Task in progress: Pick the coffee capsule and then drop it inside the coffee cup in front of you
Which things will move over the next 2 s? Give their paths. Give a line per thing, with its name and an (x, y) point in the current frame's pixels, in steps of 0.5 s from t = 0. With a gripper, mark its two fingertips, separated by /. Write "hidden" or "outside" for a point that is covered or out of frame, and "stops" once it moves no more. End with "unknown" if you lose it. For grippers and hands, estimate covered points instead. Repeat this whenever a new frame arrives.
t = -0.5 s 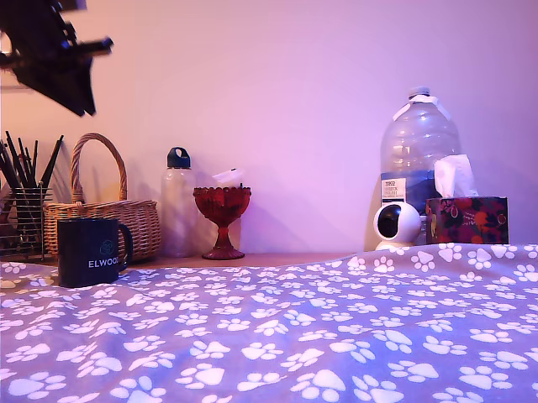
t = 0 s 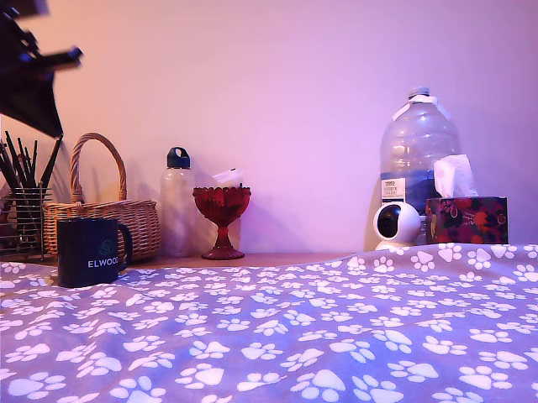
gripper: (59, 136)/(59, 136) (30, 162)/(30, 162) outside outside outside

